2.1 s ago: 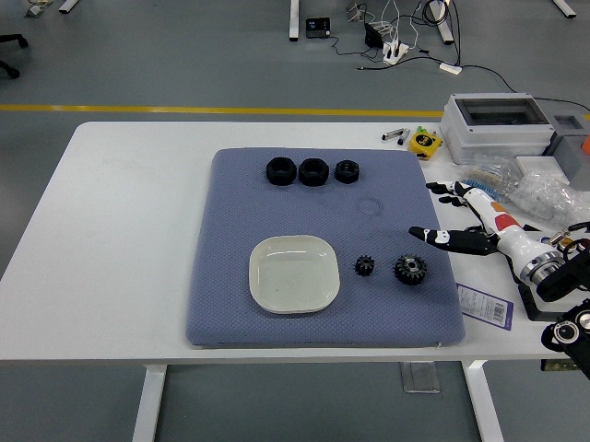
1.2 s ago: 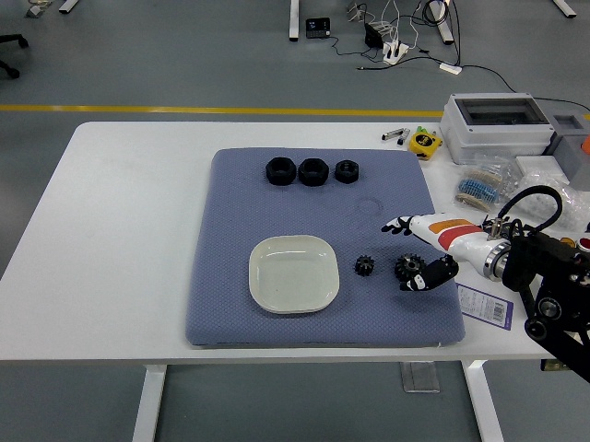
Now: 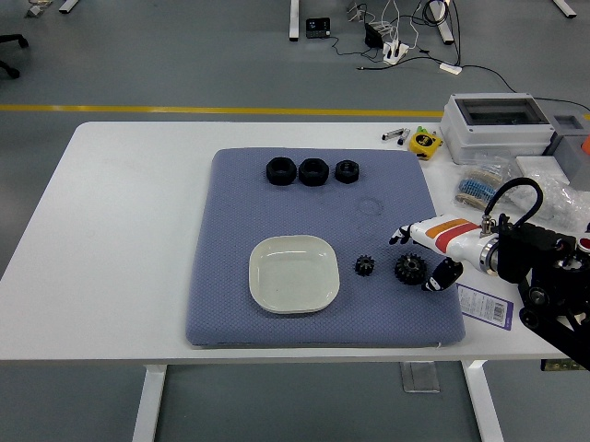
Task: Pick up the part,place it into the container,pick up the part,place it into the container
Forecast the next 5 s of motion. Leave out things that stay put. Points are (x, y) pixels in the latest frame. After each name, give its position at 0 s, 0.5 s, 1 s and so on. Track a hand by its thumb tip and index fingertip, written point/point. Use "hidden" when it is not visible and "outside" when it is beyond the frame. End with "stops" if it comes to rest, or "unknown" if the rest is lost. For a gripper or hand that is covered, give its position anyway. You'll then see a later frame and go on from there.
large black gear: (410, 269) (410, 269) (410, 270) (409, 271) (405, 266) (389, 251) (329, 247) (282, 275) (276, 278) (283, 285) (283, 285)
five-fingered robot hand: (423, 287)/(390, 242) (424, 287)/(391, 245) (422, 287)/(393, 252) (420, 286)/(397, 258) (416, 280)/(393, 253) (399, 265)/(376, 239) (340, 261)/(315, 234) (294, 287)/(268, 262) (287, 284)/(256, 248) (293, 268)/(260, 200) (342, 258)/(313, 203)

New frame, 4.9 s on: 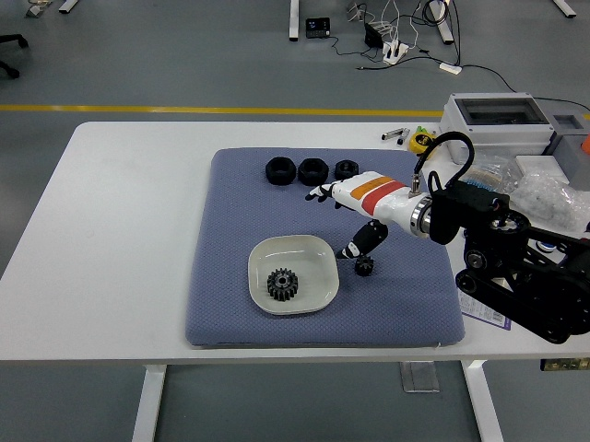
small black gear: (364, 265) (364, 265) (364, 265) (364, 264) (363, 258) (333, 241) (289, 274) (289, 274) (285, 279) stops
five-fingered robot hand: (336, 255)/(307, 198) (364, 269)/(338, 224) (373, 274)/(350, 243) (373, 271)/(354, 256) (371, 265)/(353, 253) (340, 247)/(324, 235) (299, 281)/(278, 262) (301, 279)/(279, 262) (296, 294)/(257, 263) (281, 251)/(251, 216) (291, 208)/(271, 170)

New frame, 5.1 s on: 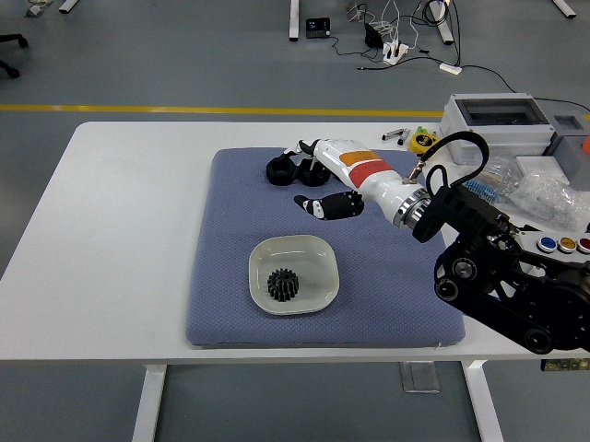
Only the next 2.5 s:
five-fingered robot hand: (295, 199)/(277, 161) (312, 184)/(305, 148) (421, 155)/(387, 121) (470, 115)/(437, 110) (481, 127)/(450, 117) (490, 125)/(474, 100)

